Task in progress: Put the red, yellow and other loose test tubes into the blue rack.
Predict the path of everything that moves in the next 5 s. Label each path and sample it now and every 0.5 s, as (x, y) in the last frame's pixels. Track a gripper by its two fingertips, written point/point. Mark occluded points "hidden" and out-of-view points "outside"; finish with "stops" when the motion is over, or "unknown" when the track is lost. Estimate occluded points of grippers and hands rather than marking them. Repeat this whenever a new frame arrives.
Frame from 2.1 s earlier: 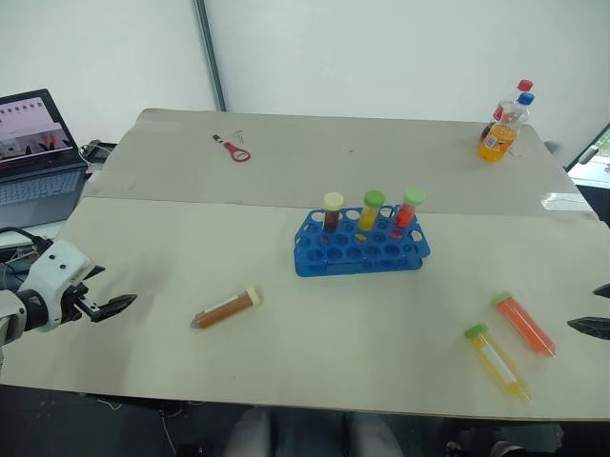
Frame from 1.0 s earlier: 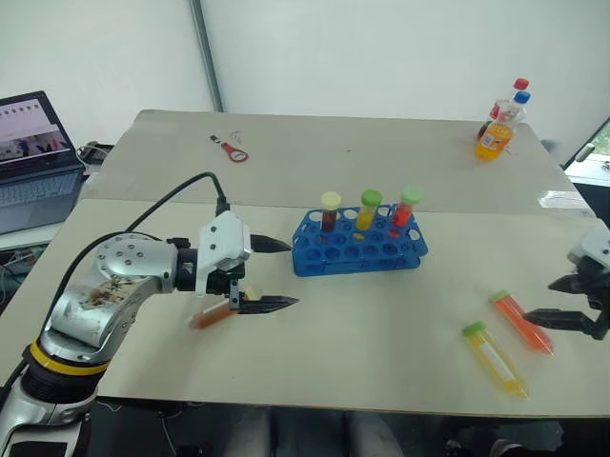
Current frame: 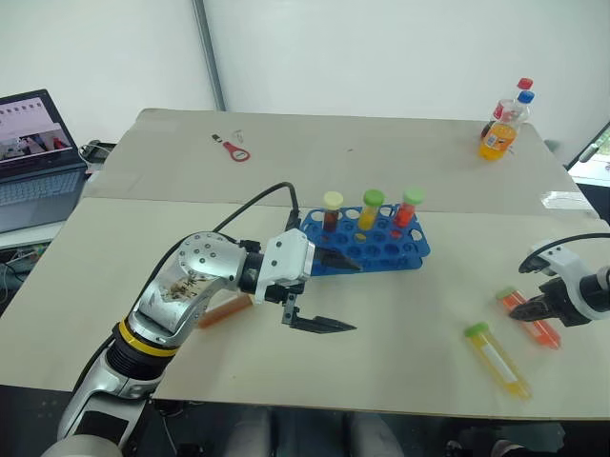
red test tube with green cap: (529, 319) (441, 227) (421, 222) (416, 222) (421, 229) (420, 238) stops
yellow test tube with green cap: (498, 362) (498, 362) (498, 362) (498, 362) (498, 362) (498, 362) (498, 362) (492, 354) (471, 328) (436, 289) (401, 251)
left gripper: (357, 328)/(363, 268) (326, 268)/(311, 221) (328, 285)/(318, 236) (337, 285)/(326, 236) (348, 281)/(334, 234) (344, 294)/(332, 245) (355, 331)/(353, 271) (356, 323)/(350, 266) (346, 304)/(336, 252) (339, 296)/(328, 246) (332, 287)/(319, 239)
right gripper: (508, 315)/(525, 302) (425, 226)/(444, 212) (408, 214)/(428, 206) (403, 216)/(424, 211) (415, 228)/(443, 222) (461, 275)/(502, 259) (487, 345)/(525, 326) (475, 344)/(503, 327) (450, 321)/(470, 308) (418, 282)/(439, 273) (386, 243)/(407, 237)

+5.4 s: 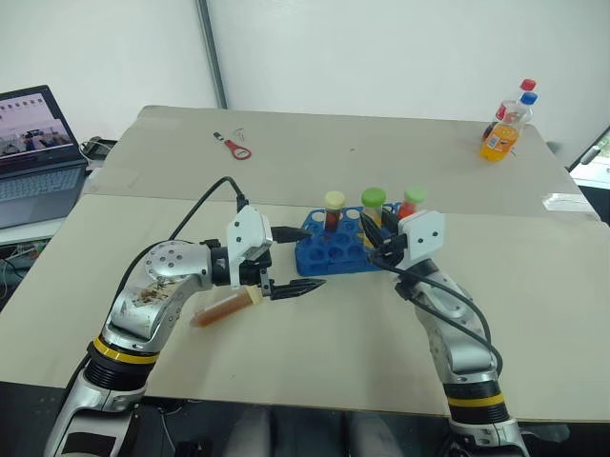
red test tube with green cap: (420, 238) (420, 238) (420, 238) (426, 235) (426, 235) (426, 235) (426, 235) (428, 236) (435, 237) stops
yellow test tube with green cap: (373, 221) (374, 224) (375, 228) (386, 229) (387, 234) (387, 237) (388, 239) (389, 239) (396, 240) stops
brown test tube with cream cap: (226, 308) (226, 308) (226, 308) (226, 308) (227, 308) (227, 306) (227, 304) (232, 290) (279, 252) (347, 218) (370, 228)
blue test tube rack: (361, 243) (361, 243) (361, 243) (368, 241) (368, 241) (368, 241) (368, 241) (369, 241) (376, 241) stops
left gripper: (326, 281)/(313, 234) (328, 281)/(315, 234) (331, 281)/(317, 234) (336, 279)/(322, 232) (306, 289)/(292, 248) (264, 307)/(251, 273) (244, 316)/(233, 289) (256, 294)/(251, 277) (302, 251)/(295, 232) (371, 204)/(356, 189) (396, 216)/(378, 203)
right gripper: (360, 212)/(382, 208) (361, 214)/(383, 211) (364, 217)/(385, 213) (376, 219)/(398, 220) (369, 255)/(390, 242) (361, 298)/(379, 266) (354, 331)/(371, 288) (356, 339)/(374, 297) (367, 323)/(390, 281) (389, 311)/(417, 272) (407, 305)/(442, 269)

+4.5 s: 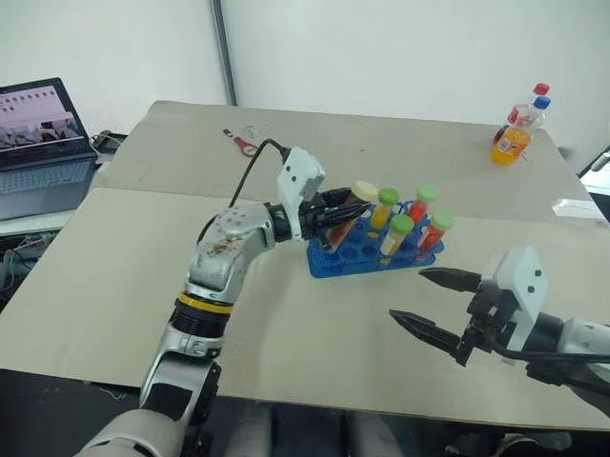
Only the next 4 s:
brown test tube with cream cap: (347, 218) (370, 228) (370, 228) (370, 227) (370, 227) (371, 228) (368, 231) (357, 238) (348, 251)
left gripper: (371, 204)/(356, 189) (396, 216)/(378, 203) (396, 217)/(378, 205) (390, 232)/(367, 207) (384, 245)/(360, 212) (381, 246)/(363, 217) (379, 238)/(365, 222) (368, 246)/(350, 227) (355, 263)/(330, 226)
right gripper: (389, 311)/(417, 272) (407, 305)/(442, 269) (410, 309)/(445, 275) (415, 302)/(452, 270) (416, 299)/(454, 267) (415, 299)/(453, 268) (412, 302)/(451, 272) (408, 301)/(447, 272) (404, 293)/(444, 264)

